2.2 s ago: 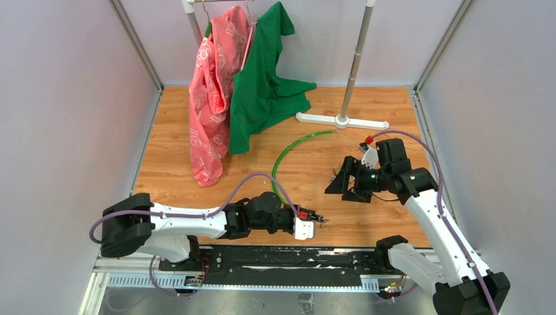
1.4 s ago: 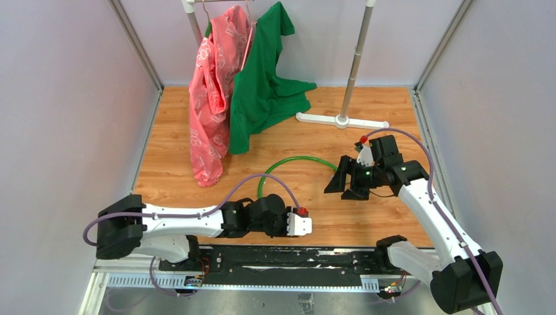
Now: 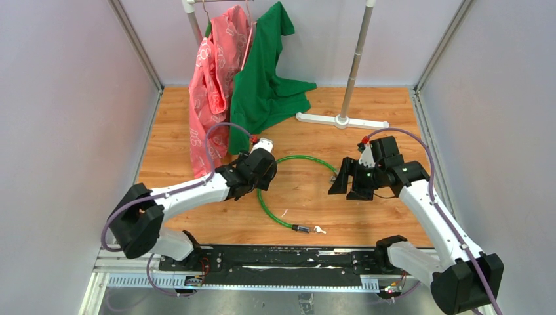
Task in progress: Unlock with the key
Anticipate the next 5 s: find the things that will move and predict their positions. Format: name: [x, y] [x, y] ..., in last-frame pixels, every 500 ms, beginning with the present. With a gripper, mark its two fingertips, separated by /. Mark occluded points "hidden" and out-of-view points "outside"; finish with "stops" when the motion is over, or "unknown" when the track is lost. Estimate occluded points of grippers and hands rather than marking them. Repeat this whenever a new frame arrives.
green cable lock: [293, 191] [293, 191] [293, 191] [293, 190] [297, 185] [296, 180] [287, 182] [283, 185] stops
small silver keys: [319, 230] [319, 230] [315, 231] [311, 233] [311, 231] [308, 225] [295, 226] stops
robot's left gripper: [246, 172]/[264, 178] [252, 184]/[262, 187] [259, 183]/[262, 183] [257, 179]/[259, 180] [266, 167]/[269, 168] [269, 156]/[272, 157] [248, 162]/[250, 163] [239, 156]/[256, 163] [194, 150]/[220, 148] [173, 163]/[197, 156] [180, 158]/[203, 153]
robot's right gripper: [330, 192]/[346, 197] [331, 192]/[347, 197] [331, 193]/[348, 198] [332, 193]/[349, 197] [334, 193]/[351, 197] [335, 193]/[351, 196] [334, 192]/[350, 195] [333, 193]/[349, 197] [334, 176]/[353, 180] [344, 160]/[368, 162] [355, 157]/[381, 157]

